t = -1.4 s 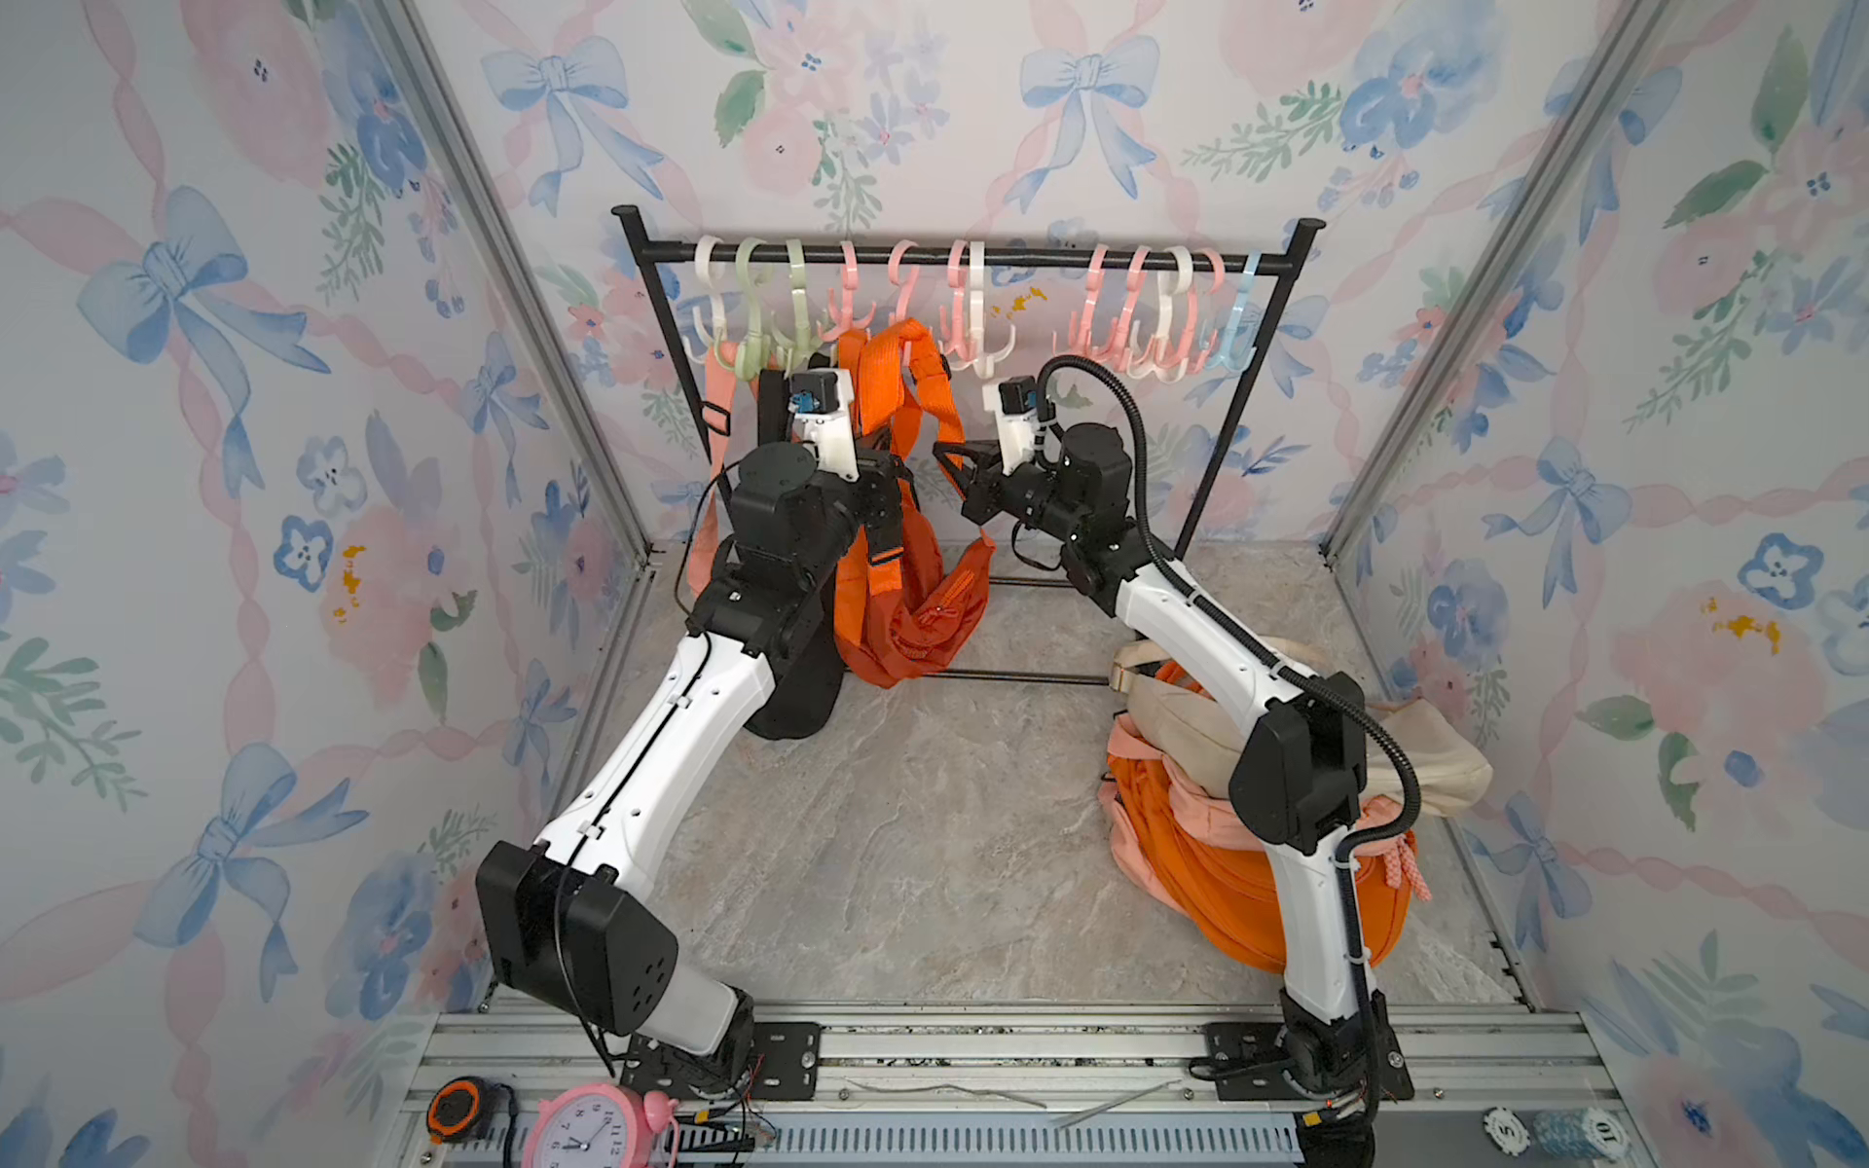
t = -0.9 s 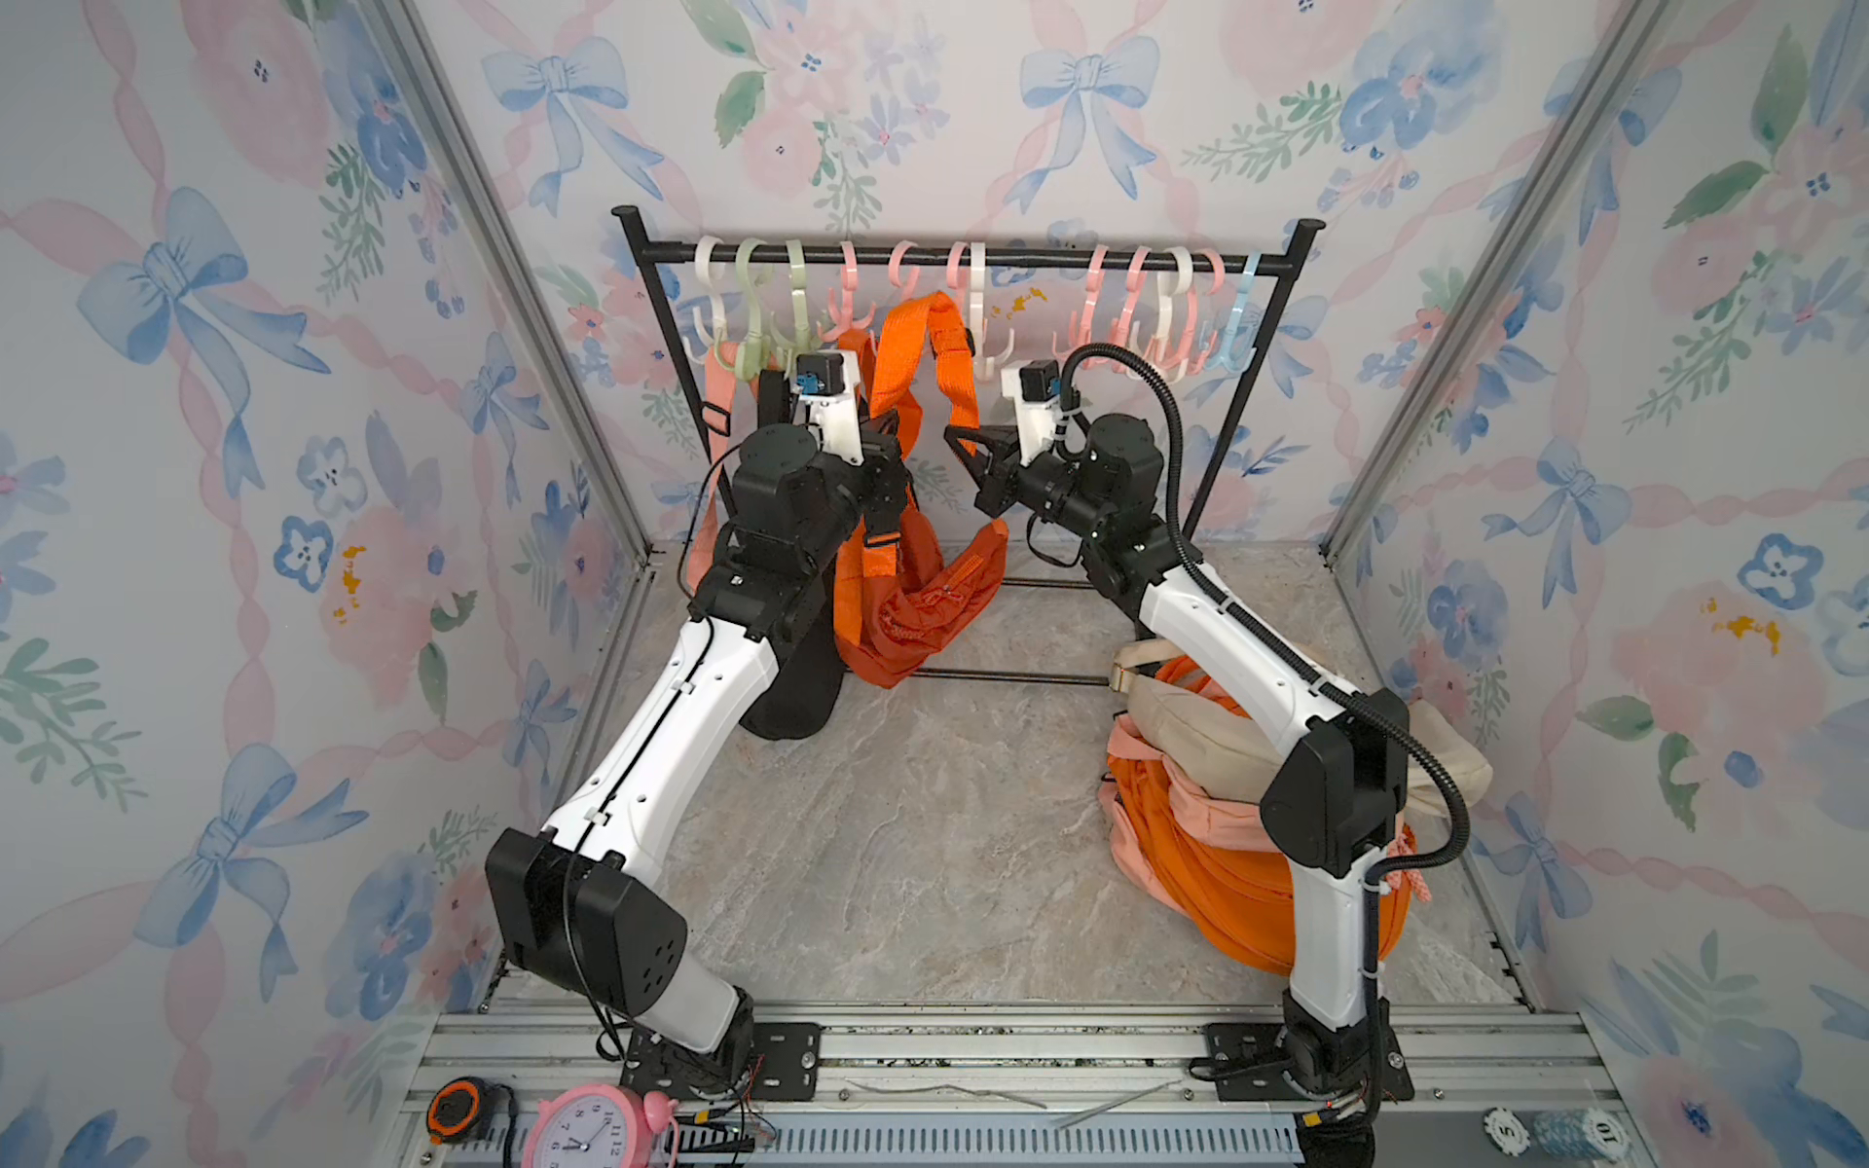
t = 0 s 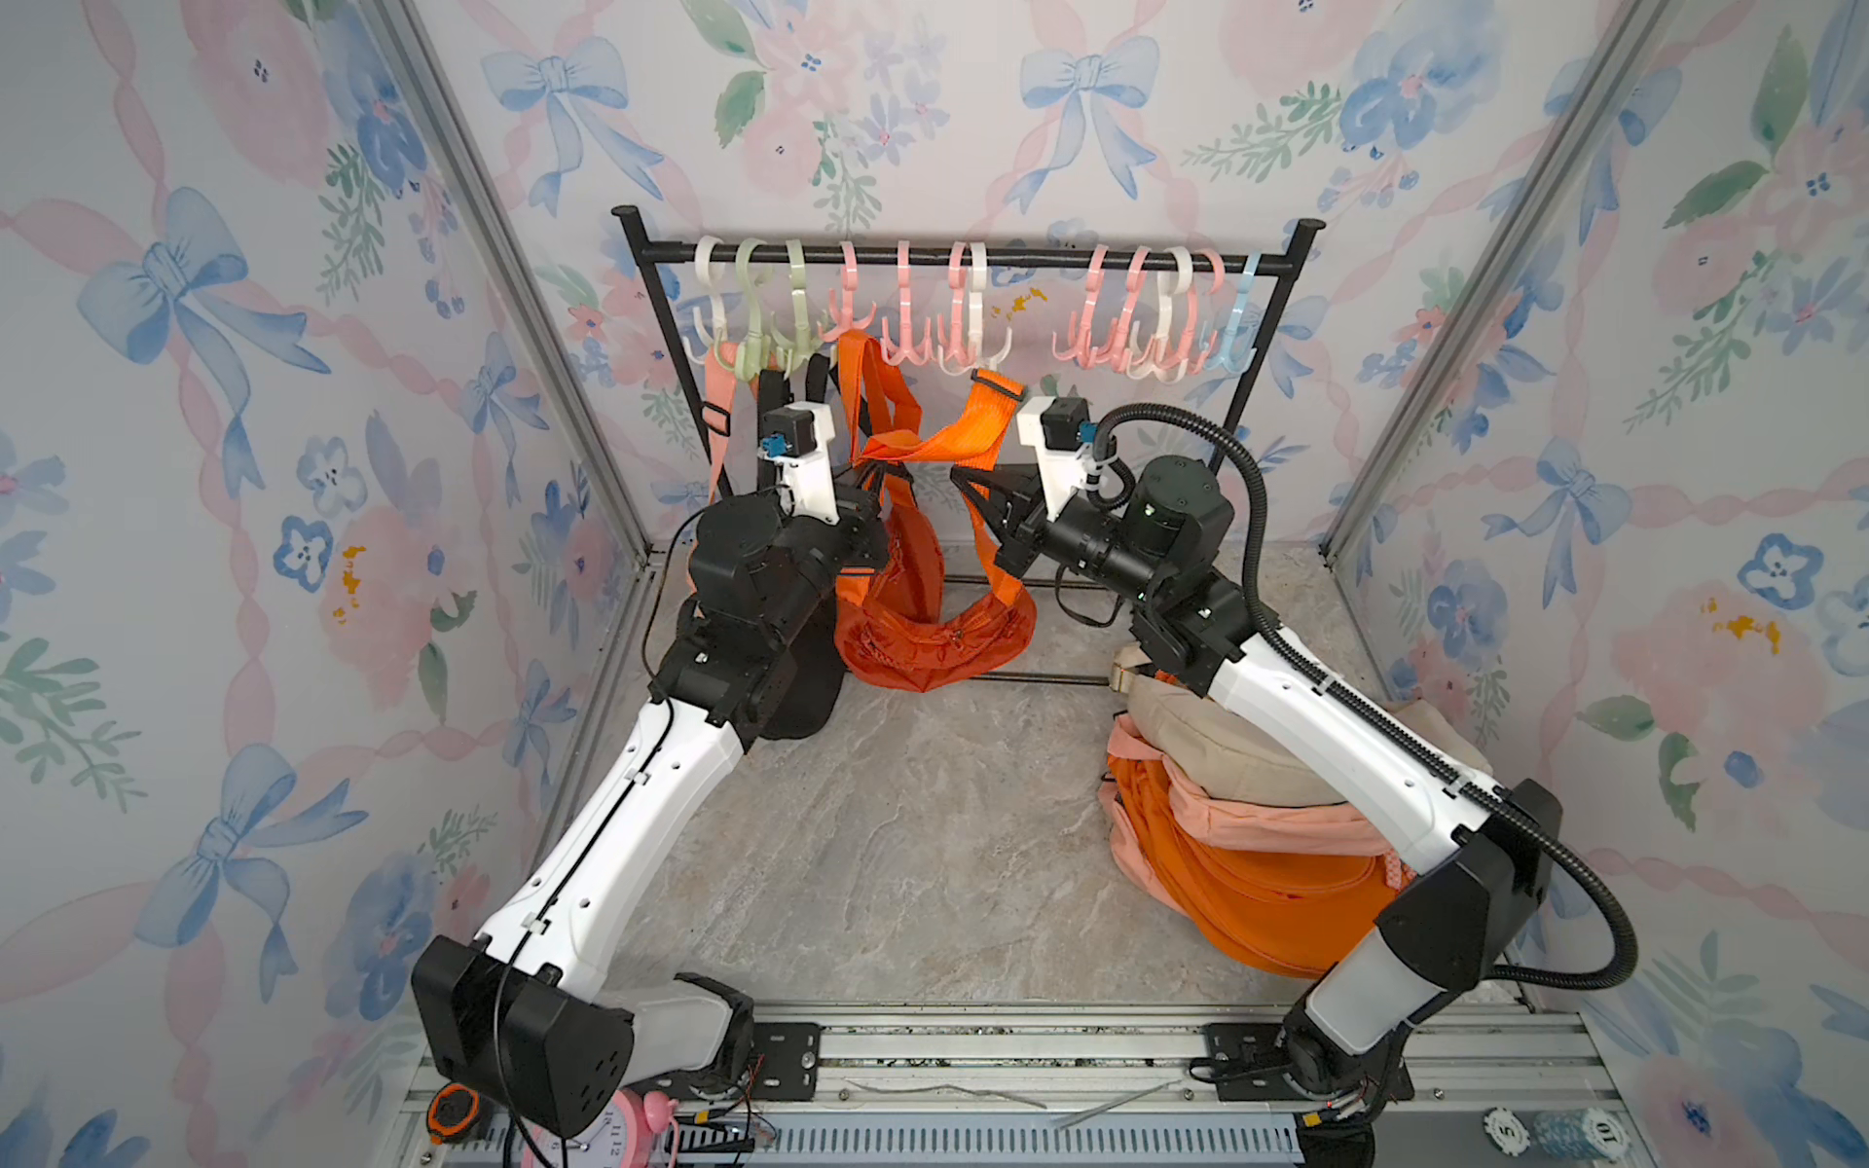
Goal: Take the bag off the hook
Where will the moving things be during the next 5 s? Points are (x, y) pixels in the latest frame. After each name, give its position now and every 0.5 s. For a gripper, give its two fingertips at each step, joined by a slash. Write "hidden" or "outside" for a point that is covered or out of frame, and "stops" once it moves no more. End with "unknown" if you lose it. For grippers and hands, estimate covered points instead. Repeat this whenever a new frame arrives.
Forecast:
dark orange sling bag: (937, 602) (940, 677) (942, 752) (945, 813) (955, 822) (965, 830) (974, 811) (989, 804) stops
left gripper: (873, 482)/(873, 491) (866, 567)/(867, 576) (859, 653)/(861, 662) (855, 721)/(858, 730) (867, 721)/(872, 729) (880, 721)/(885, 727) (894, 686)/(899, 692) (934, 663)/(940, 669) (954, 659)/(969, 659) (968, 657)/(993, 651) (943, 646)/(971, 634)
right gripper: (952, 470)/(952, 476) (972, 559)/(972, 566) (992, 647)/(992, 655) (1011, 715)/(1011, 724) (1029, 698)/(1029, 707) (1048, 681)/(1048, 690) (1079, 659)/(1079, 668) (1103, 649)/(1103, 658) (1089, 648)/(1091, 666) (1067, 648)/(1072, 677) (1051, 612)/(1060, 649)

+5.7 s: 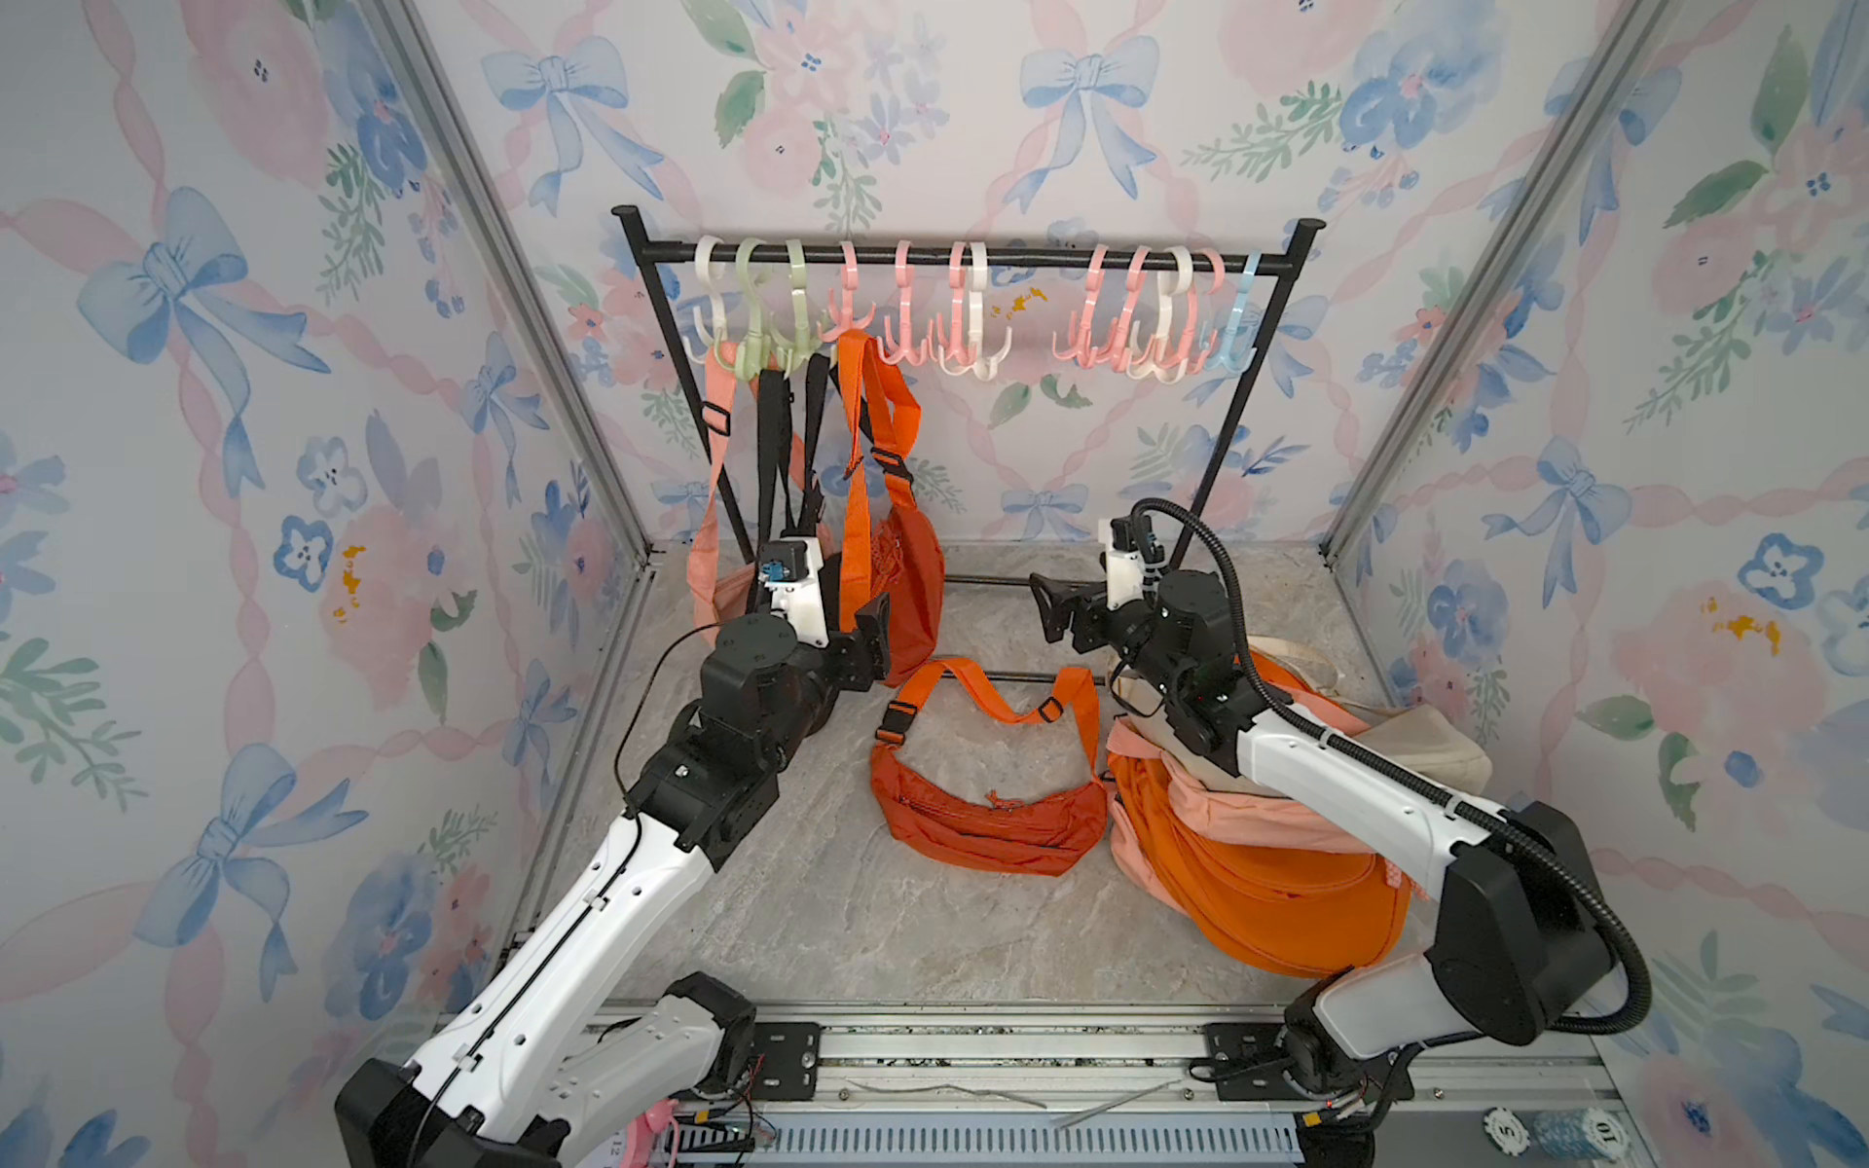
orange crescent sling bag: (888, 552) (888, 552) (888, 552) (891, 552) (870, 569) (867, 575) (863, 578) (861, 578) (861, 577) stops
left gripper: (861, 613)/(888, 599) (850, 593)/(882, 587) (853, 566)/(885, 564) (859, 552)/(870, 552) (832, 549)/(838, 555) (823, 564)/(829, 569) (816, 572)/(822, 578) (815, 572)/(821, 578) (813, 568)/(819, 574) (810, 557)/(815, 563) (802, 522)/(808, 528)
right gripper: (1031, 575)/(1048, 625) (1019, 593)/(1043, 645) (1002, 610)/(1031, 663) (996, 596)/(1028, 648) (961, 531)/(993, 587) (913, 484)/(940, 538) (872, 451)/(893, 500) (861, 439)/(873, 470) (874, 431)/(877, 442) (876, 427)/(879, 436) (878, 417)/(881, 426)

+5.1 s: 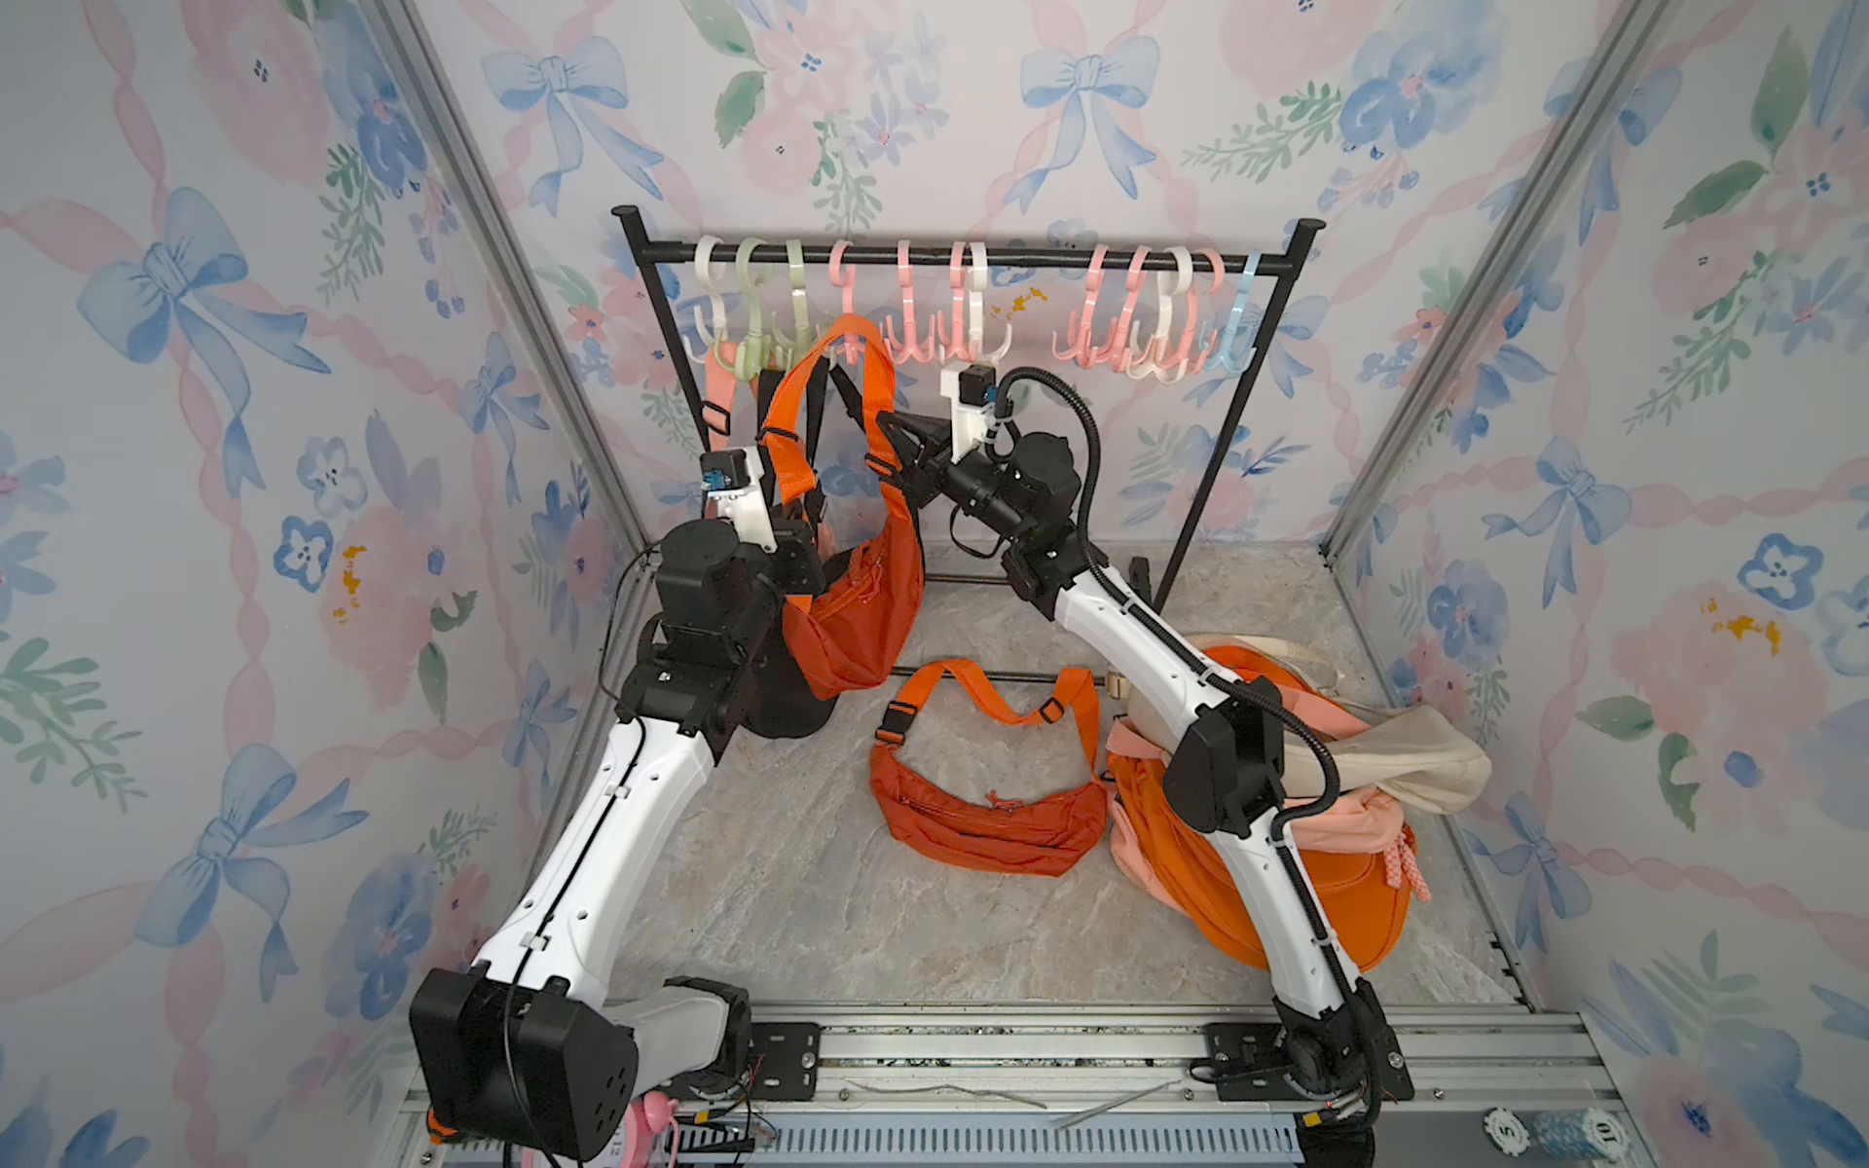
orange crescent sling bag: (850, 564) (850, 561) (852, 587) (866, 627) (905, 695) (951, 763) (997, 807) (1020, 817) (1009, 807) (1001, 793) (996, 786)
left gripper: (800, 514)/(806, 520) (780, 514)/(786, 520) (776, 540)/(782, 546) (786, 574)/(792, 580) (823, 622)/(829, 631) (859, 690)/(863, 698) (883, 745)/(886, 753) (887, 759)/(891, 767) (881, 730)/(887, 736) (897, 707)/(903, 713) (902, 692)/(910, 698)
right gripper: (879, 415)/(882, 423) (888, 409)/(891, 418) (897, 444)/(900, 453) (917, 498)/(919, 507) (961, 590)/(961, 599) (1036, 672)/(1036, 680) (1114, 693)/(1112, 702) (1152, 666)/(1147, 675) (1127, 646)/(1124, 655) (1107, 634)/(1104, 643) (1090, 639)/(1088, 651)

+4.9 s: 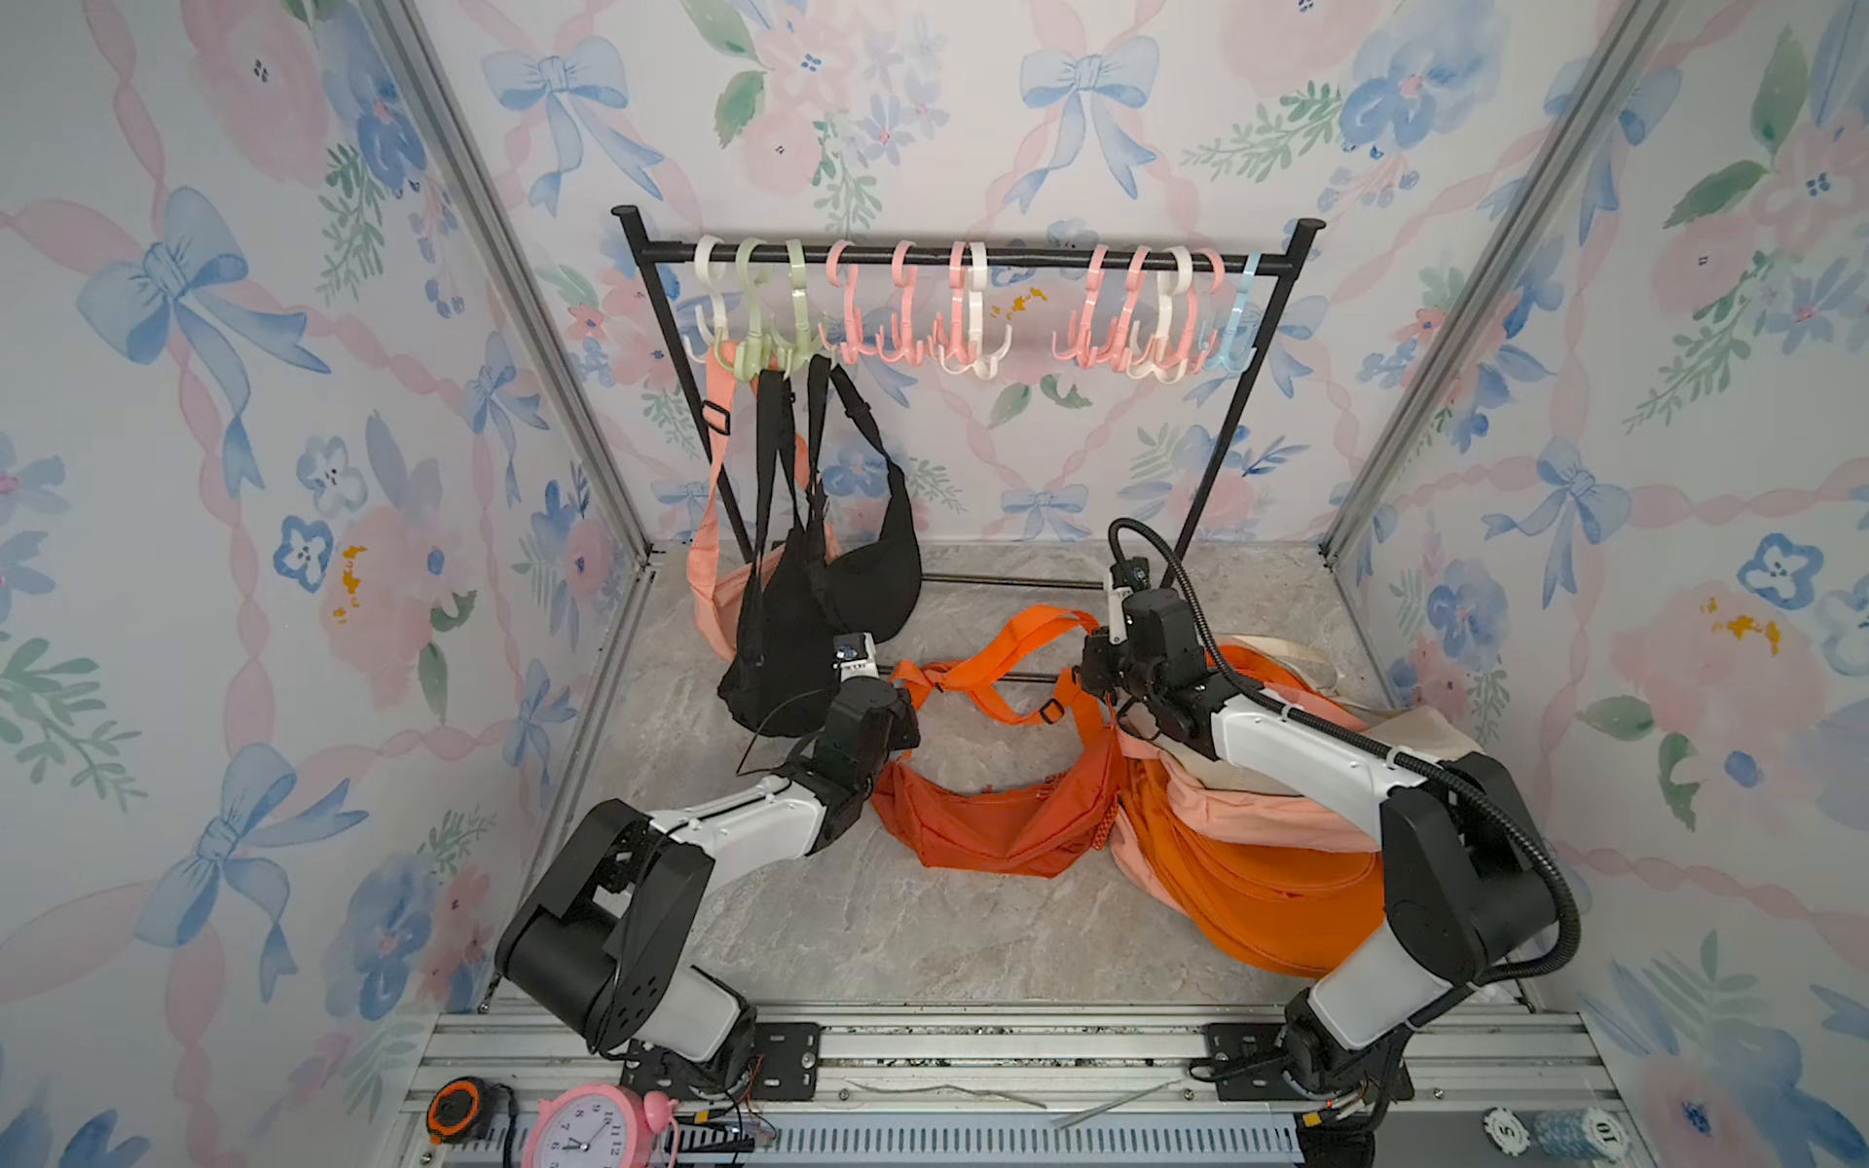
left gripper: (902, 692)/(908, 698) (902, 694)/(921, 702) (900, 683)/(928, 682) (878, 648)/(903, 642) (846, 575)/(872, 561) (821, 525)/(853, 515) (816, 515)/(847, 509) (830, 508)/(854, 506) (867, 510)/(882, 511) (903, 511)/(910, 516) (881, 529)/(887, 535)
right gripper: (1092, 639)/(1089, 648) (1079, 639)/(1081, 666) (1071, 628)/(1078, 664) (1057, 597)/(1068, 642) (1033, 574)/(1053, 631) (1015, 572)/(1040, 631) (998, 572)/(1029, 629) (977, 564)/(1016, 619) (974, 543)/(1013, 599) (970, 523)/(1011, 578) (934, 509)/(971, 563)

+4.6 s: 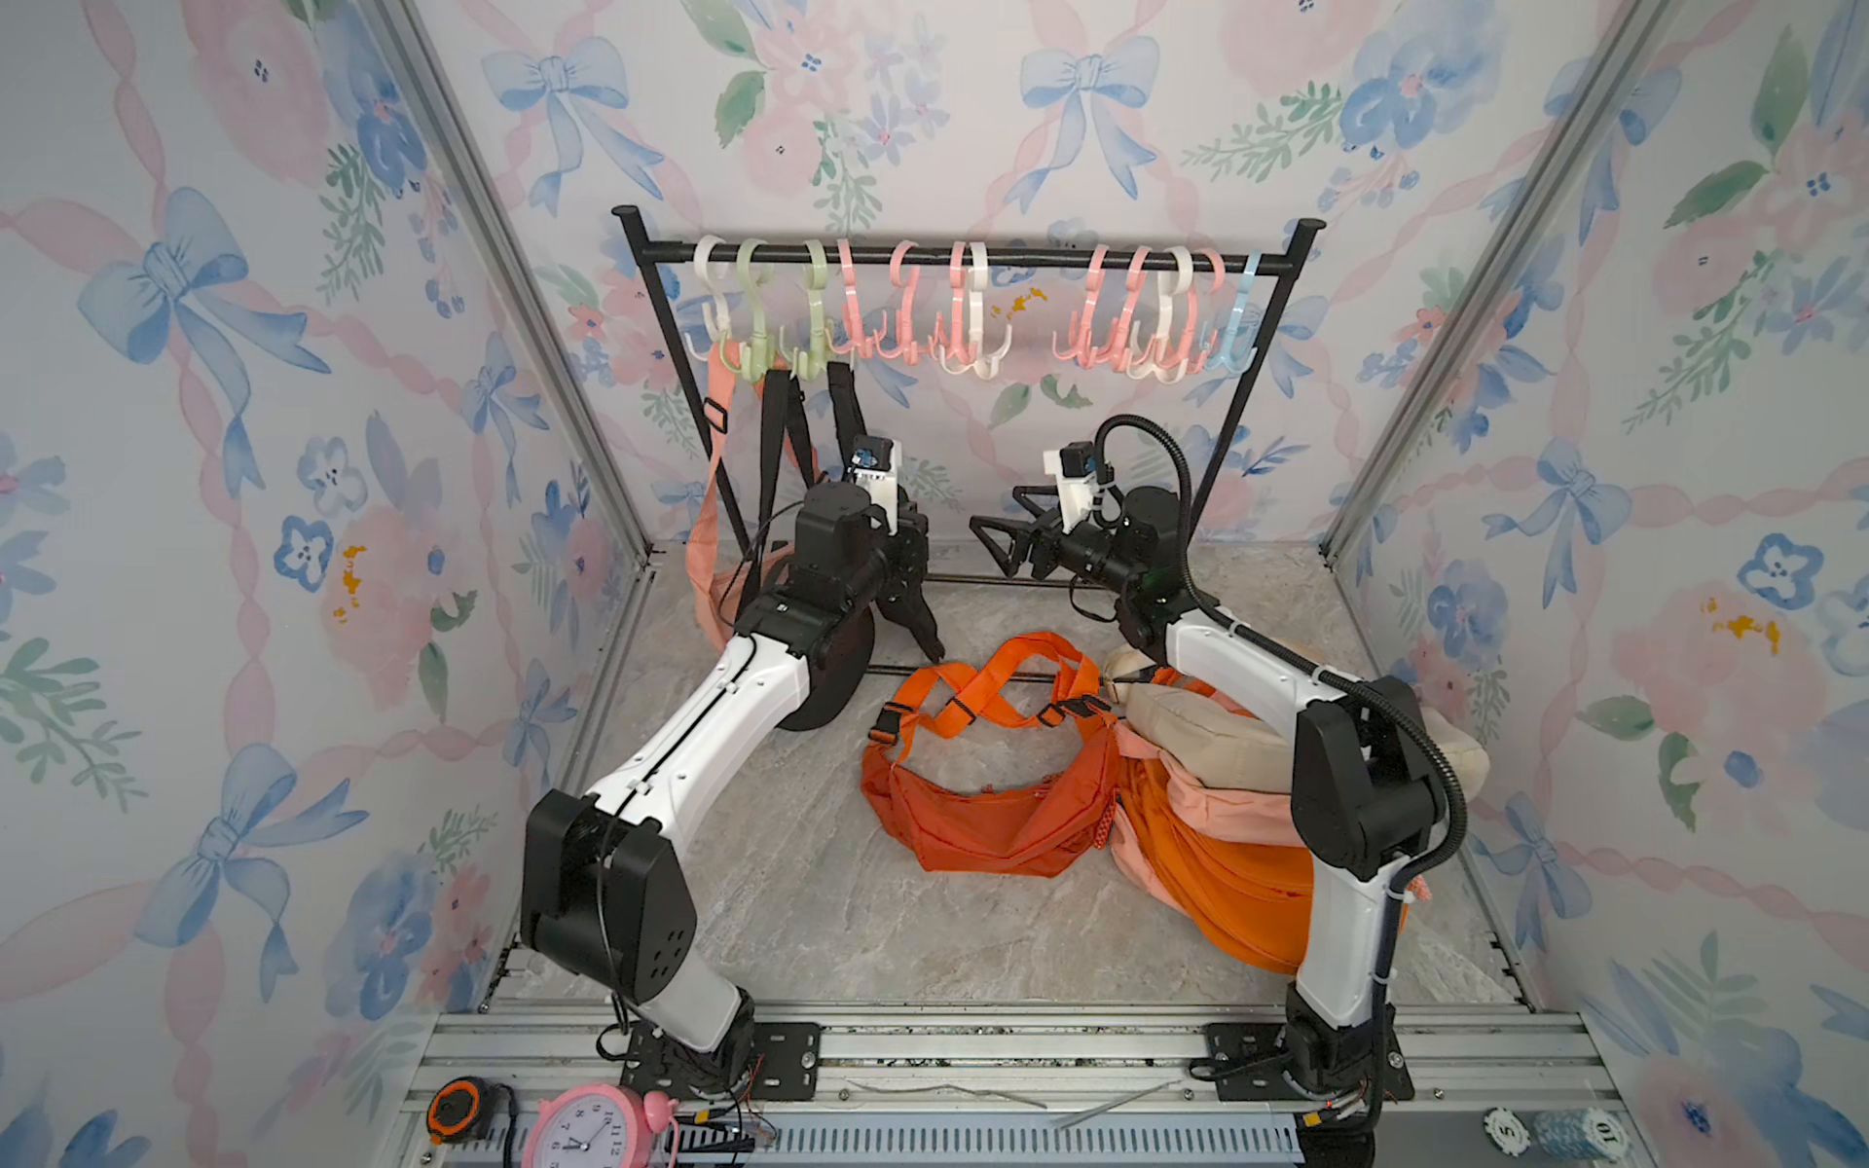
black sling bag: (891, 566) (877, 583) (864, 600) (853, 613) (854, 610) (847, 607) (847, 593) (850, 578) (859, 549) (861, 529) (868, 526)
left gripper: (908, 511)/(914, 517) (877, 532)/(883, 538) (846, 553)/(852, 559) (819, 571)/(825, 576) (812, 573)/(818, 579) (804, 556)/(809, 562) (806, 502)/(812, 508) (809, 450)/(815, 456) (794, 379)/(800, 385) (765, 309)/(771, 315) (740, 280)/(746, 286)
right gripper: (970, 520)/(1010, 575) (929, 507)/(965, 561) (888, 495)/(919, 546) (856, 482)/(880, 529) (857, 474)/(873, 504) (865, 473)/(871, 484) (867, 456)/(873, 464) (873, 450)/(879, 458) (917, 397)/(920, 406) (932, 394)/(935, 403) (943, 382)/(946, 391)

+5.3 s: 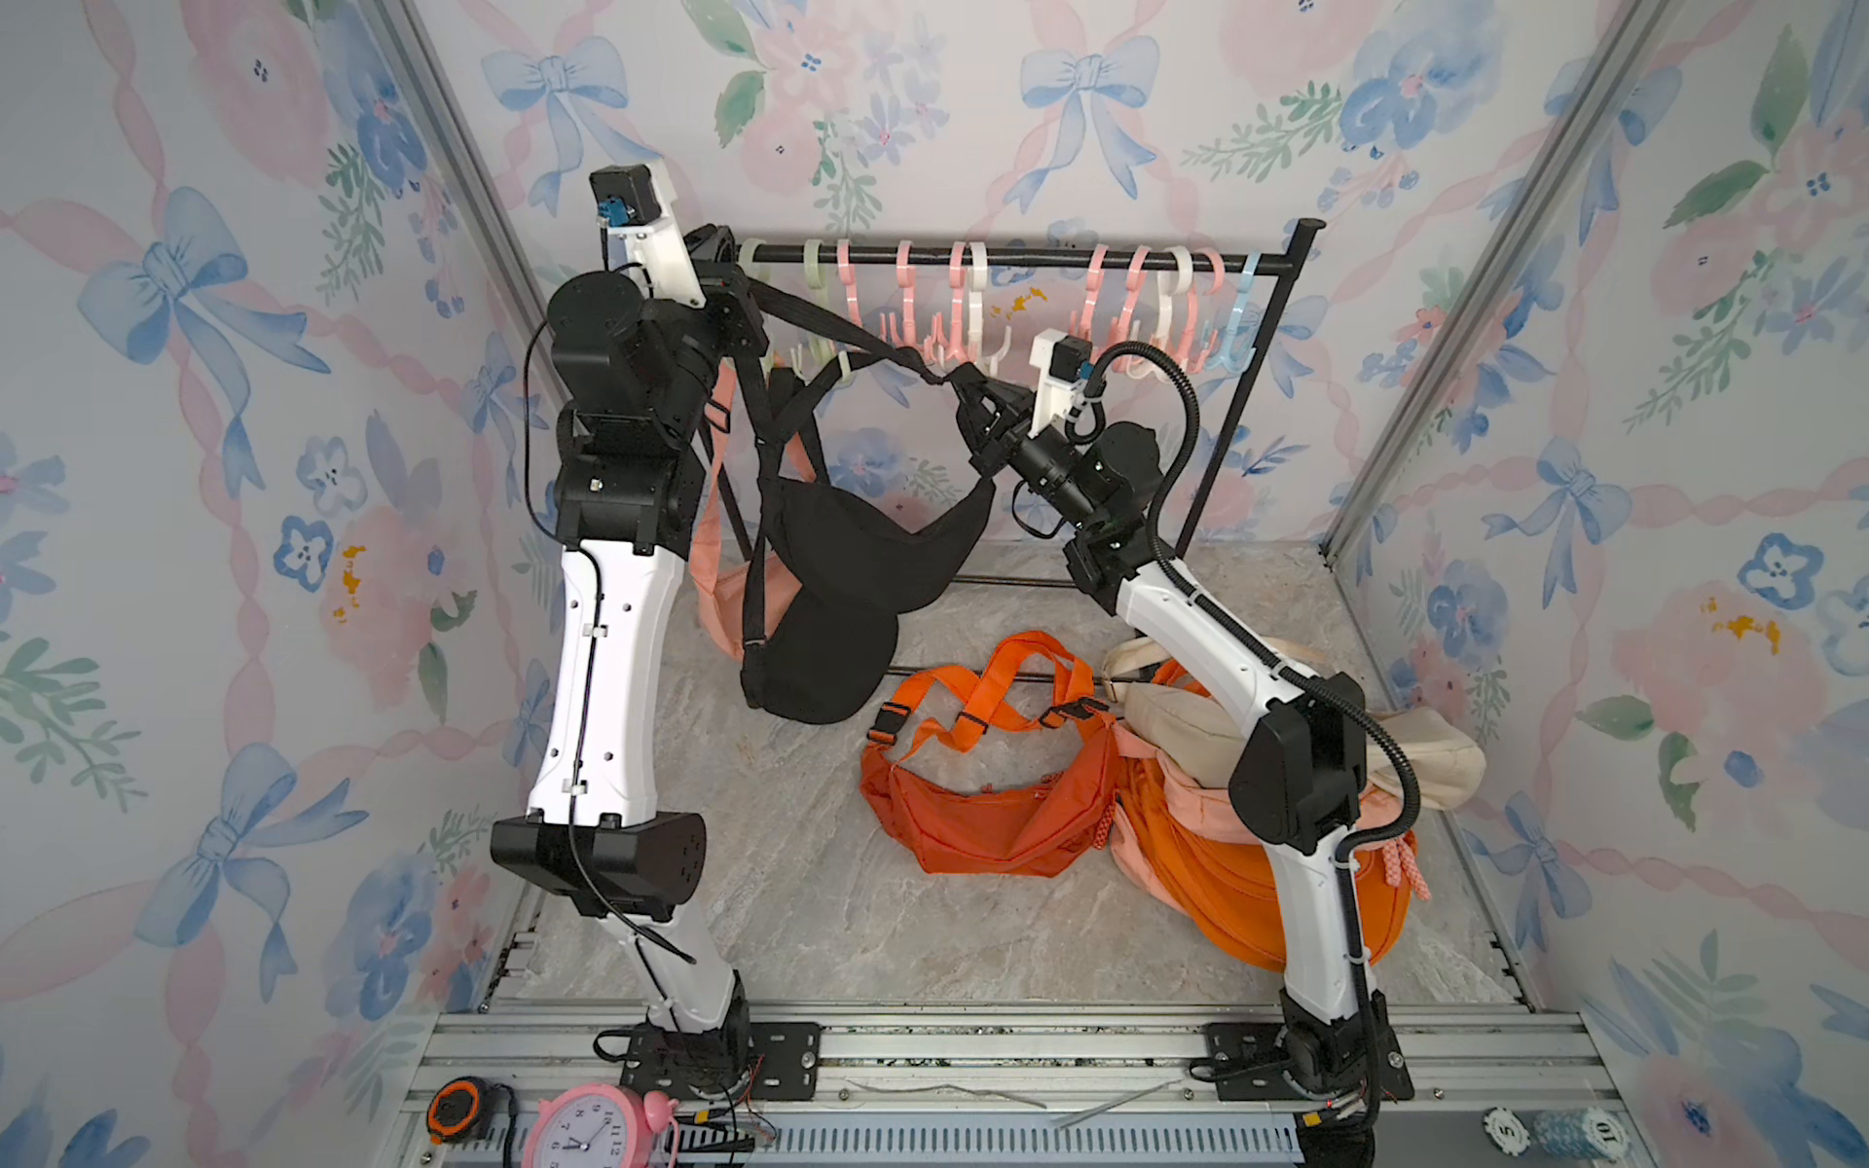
black sling bag: (873, 523) (891, 534) (906, 537) (922, 541) (938, 547) (948, 553) stops
green plastic hook: (821, 312) (821, 312) (828, 312) (835, 312) (843, 312) (856, 312) (868, 311) stops
pink plastic hook: (850, 307) (850, 307) (854, 307) (858, 307) (863, 307) (874, 307) (886, 307) stops
left gripper: (724, 266)/(730, 272) (742, 324)/(748, 330) (793, 357)/(803, 361) (844, 391)/(858, 393) (891, 426)/(909, 427) (901, 479)/(926, 484) (884, 483)/(913, 484) (871, 460)/(903, 458) (868, 444)/(905, 444) (868, 438)/(902, 436) (870, 434)/(898, 429)
right gripper: (952, 374)/(955, 383) (970, 371)/(972, 380) (970, 376)/(972, 385) (970, 381)/(972, 390) (971, 387)/(973, 396) (986, 393)/(989, 402) (1005, 392)/(1008, 401) (1009, 394)/(1012, 403) (1008, 399)/(1011, 408) (1004, 413)/(1007, 422) (1000, 429)/(1003, 437)

